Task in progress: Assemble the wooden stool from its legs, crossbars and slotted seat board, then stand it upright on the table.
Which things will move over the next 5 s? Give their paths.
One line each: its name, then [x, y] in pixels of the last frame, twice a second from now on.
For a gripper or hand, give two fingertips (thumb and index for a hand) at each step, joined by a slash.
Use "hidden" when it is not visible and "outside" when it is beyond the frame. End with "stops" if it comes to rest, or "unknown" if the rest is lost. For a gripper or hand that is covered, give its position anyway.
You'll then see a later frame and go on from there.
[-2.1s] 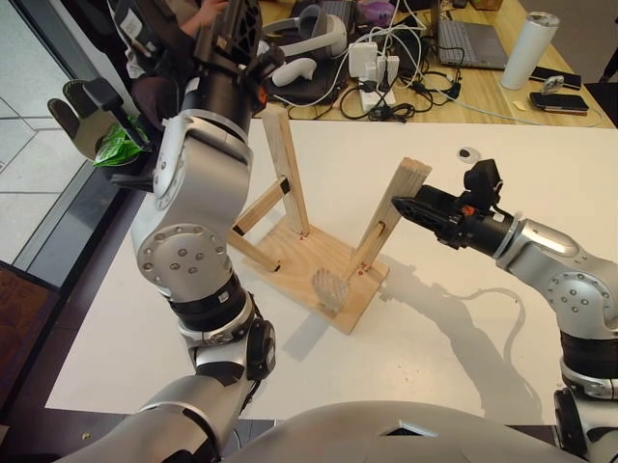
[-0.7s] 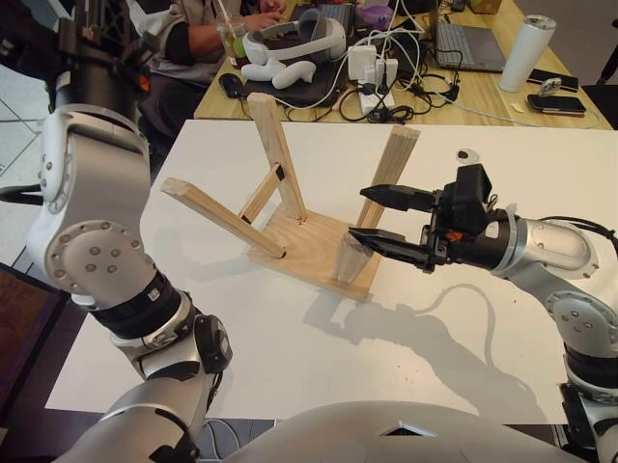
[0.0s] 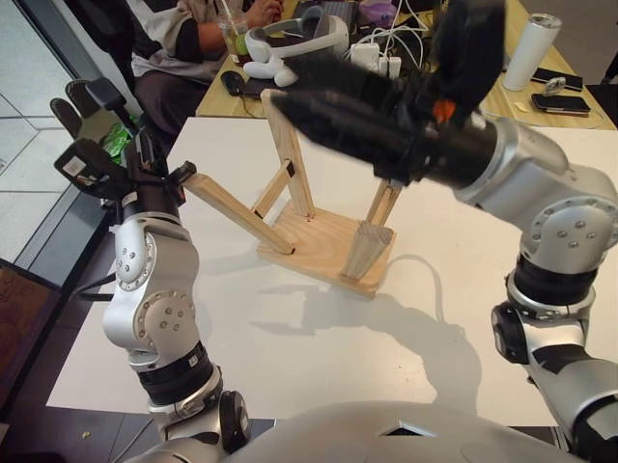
wooden stool: [314, 212] [319, 193] [321, 191] [323, 189] [324, 188] [324, 188] [324, 188] [325, 164] [375, 122] [433, 116] [434, 114]
left gripper: [132, 138]/[145, 126] [150, 145]/[164, 135] [160, 125]/[176, 115] [171, 104]/[188, 96] [202, 84]/[221, 78] [247, 64]/[268, 61] [293, 43]/[315, 44] outside outside outside [156, 36]/[171, 25]
right gripper: [270, 98]/[288, 60] [319, 208]/[327, 171] [361, 199]/[372, 167] [404, 189]/[416, 163] [415, 185]/[429, 162] [406, 185]/[421, 163] [397, 185]/[412, 164] [397, 155]/[413, 145] [419, 133]/[433, 130] [435, 154]/[447, 149] [437, 114]/[443, 120]

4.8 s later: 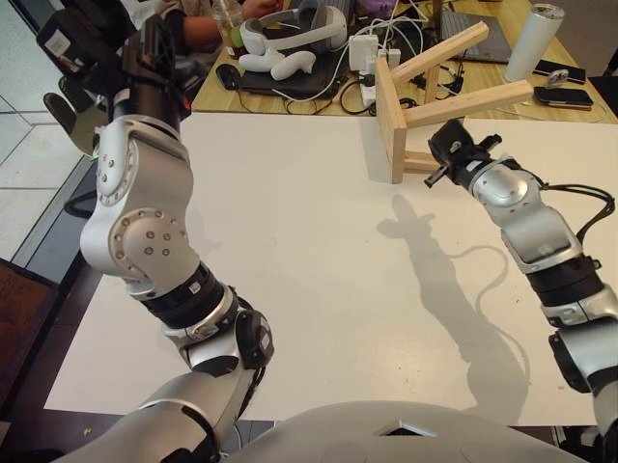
wooden stool: [434, 114] [434, 114] [434, 113] [434, 113] [415, 115] [397, 117] [394, 118] [396, 118] [397, 118] [388, 128] [390, 158]
left gripper: [143, 24]/[157, 14] [177, 53]/[191, 43] [178, 54]/[192, 44] [185, 58]/[200, 48] [184, 57]/[198, 47] [182, 56]/[196, 46] [179, 55]/[194, 45] [177, 53]/[191, 43] [175, 51]/[190, 42] [172, 49]/[187, 38] [167, 44]/[183, 33]
right gripper: [439, 138]/[450, 130] [435, 77]/[433, 104] [445, 89]/[441, 118] [464, 94]/[458, 121] [431, 102]/[428, 125] [398, 111]/[398, 129] [406, 109]/[406, 127] [425, 104]/[424, 124] [433, 102]/[432, 123] [409, 118]/[411, 139] [399, 163]/[401, 181]

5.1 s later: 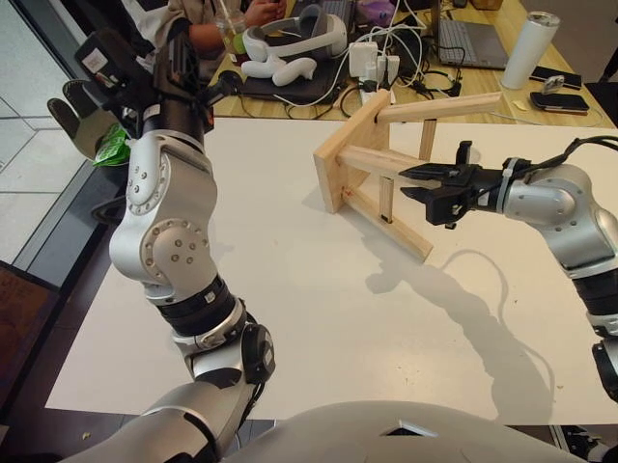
wooden stool: [391, 165] [433, 152] [433, 152] [434, 148] [435, 145] [430, 145] [414, 150] [404, 157] [401, 161] [399, 162] [396, 160]
left gripper: [166, 42]/[182, 32] [164, 45]/[180, 35] [172, 47]/[187, 37] [223, 109]/[239, 101] [263, 157]/[279, 151] [260, 150]/[275, 145] [256, 146]/[271, 140] [252, 142]/[266, 136] [246, 137]/[261, 132] stops
right gripper: [398, 174]/[400, 190] [454, 179]/[456, 206] [393, 161]/[396, 186] [404, 148]/[404, 173] [412, 137]/[409, 161] [407, 130]/[402, 154] [395, 120]/[389, 144] [383, 125]/[379, 149] [374, 140]/[373, 163] [371, 144]/[371, 167] [369, 148]/[369, 172]
hand on the left: [273, 2]/[284, 8] [273, 2]/[284, 8] [273, 2]/[284, 8] [273, 2]/[284, 8] [273, 3]/[284, 9] [273, 2]/[284, 8] [273, 2]/[284, 8] [273, 2]/[283, 8] [272, 3]/[282, 9] [267, 8]/[276, 17] [208, 15]/[215, 25]

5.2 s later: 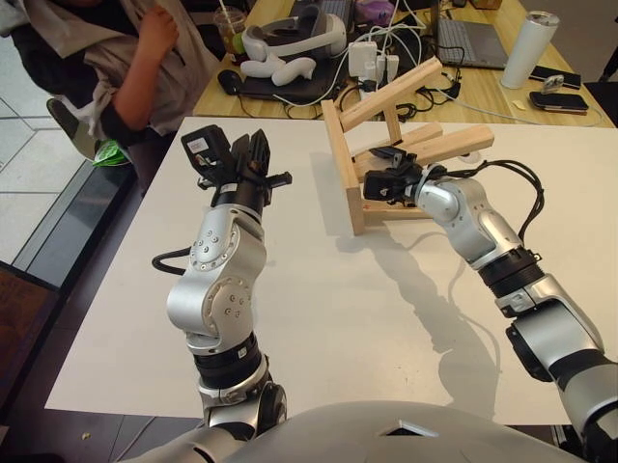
wooden stool: [394, 159] [395, 159] [394, 159] [394, 159] [394, 159] [393, 158] [392, 155] [387, 146] [382, 136] [376, 126] [372, 119]
right gripper: [368, 150]/[369, 175] [371, 145]/[370, 181] [371, 148]/[369, 180] [369, 152]/[368, 177] [367, 153]/[367, 177] [367, 153]/[366, 177] [366, 149]/[366, 173] [368, 128]/[365, 153] [373, 108]/[366, 134] [390, 97]/[374, 122] [410, 98]/[394, 117]
hand on the left: [170, 19]/[175, 28] [298, 105]/[304, 96] [349, 140]/[356, 123] [348, 139]/[359, 118] [316, 126]/[331, 102] [264, 104]/[281, 80] [219, 86]/[237, 65] [206, 84]/[216, 78] [204, 73]/[210, 78] [241, 34]/[251, 38] [241, 33]/[250, 37]
hand on the right: outside [372, 155]/[389, 151] [365, 156]/[381, 153] [371, 151]/[387, 149] [363, 117]/[377, 113] [338, 68]/[349, 58] [318, 28]/[326, 14] outside outside outside outside

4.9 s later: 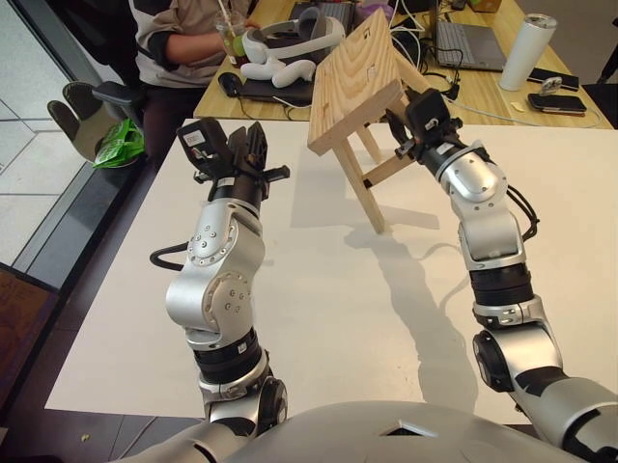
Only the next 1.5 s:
wooden stool: [375, 118] [363, 125] [352, 133] [345, 137]
left gripper: [242, 126]/[258, 121] [259, 157]/[275, 153] [277, 188]/[291, 185] [287, 206]/[301, 205]
right gripper: [407, 90]/[386, 110] [423, 133]/[424, 147] [439, 176]/[462, 183] [449, 202]/[485, 205]

